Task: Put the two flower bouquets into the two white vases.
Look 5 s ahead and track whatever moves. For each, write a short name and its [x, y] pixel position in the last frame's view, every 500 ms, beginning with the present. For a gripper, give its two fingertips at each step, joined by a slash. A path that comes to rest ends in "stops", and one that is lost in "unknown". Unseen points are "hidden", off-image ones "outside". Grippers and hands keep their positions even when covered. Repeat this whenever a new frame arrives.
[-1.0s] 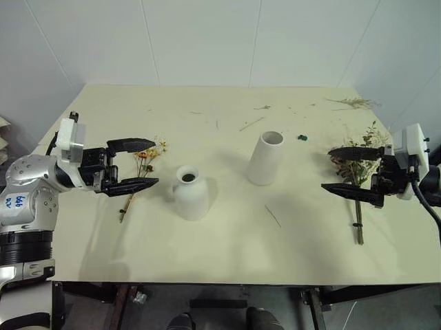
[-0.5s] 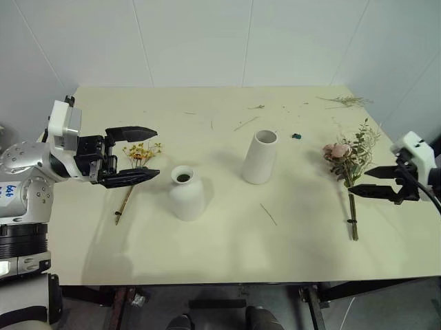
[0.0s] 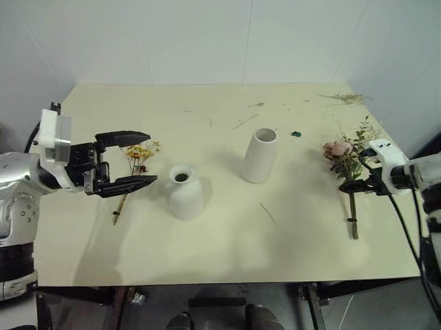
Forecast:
pink rose bouquet: [353, 169] [342, 167] [373, 45] [329, 26] [312, 26] [310, 18] [288, 45] [285, 55] [266, 84] [263, 88] [265, 88]
left gripper: [151, 137]/[158, 177] [154, 129]/[167, 164] [172, 124]/[186, 153] [179, 125]/[192, 150] [178, 122]/[192, 147] [174, 121]/[189, 146] [172, 122]/[187, 146] [169, 120]/[185, 145] [156, 117]/[174, 142] [116, 158]/[136, 173] [131, 197]/[140, 199]
right gripper: [347, 183]/[338, 188] [345, 185]/[340, 189] [349, 88]/[345, 91] [308, 59]/[303, 61] [291, 58]/[285, 60] [289, 49]/[285, 52] [269, 78]/[264, 81] [274, 83]/[266, 90] [294, 88]/[274, 111] [312, 137]/[309, 173] [295, 154]/[298, 194]

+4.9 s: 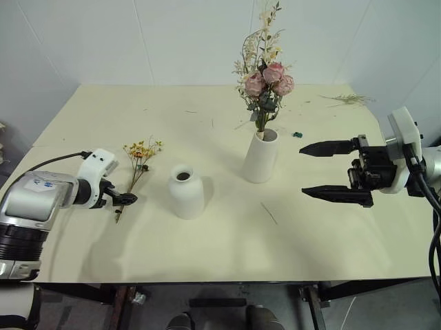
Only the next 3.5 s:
yellow dried flower bouquet: [136, 173] [141, 172] [135, 123] [129, 75] [131, 40] [167, 58] [178, 81] [185, 119]
left gripper: [128, 197]/[138, 199] [143, 197]/[149, 200] [144, 160]/[149, 162] [144, 122]/[149, 123] [150, 96]/[155, 97] [179, 120]/[183, 122] [186, 138]/[190, 140] [187, 146]/[192, 155]
right gripper: [298, 151]/[301, 190] [284, 164]/[285, 206] [290, 163]/[289, 203] [296, 161]/[293, 199] [300, 159]/[296, 195] [302, 158]/[294, 192] stops

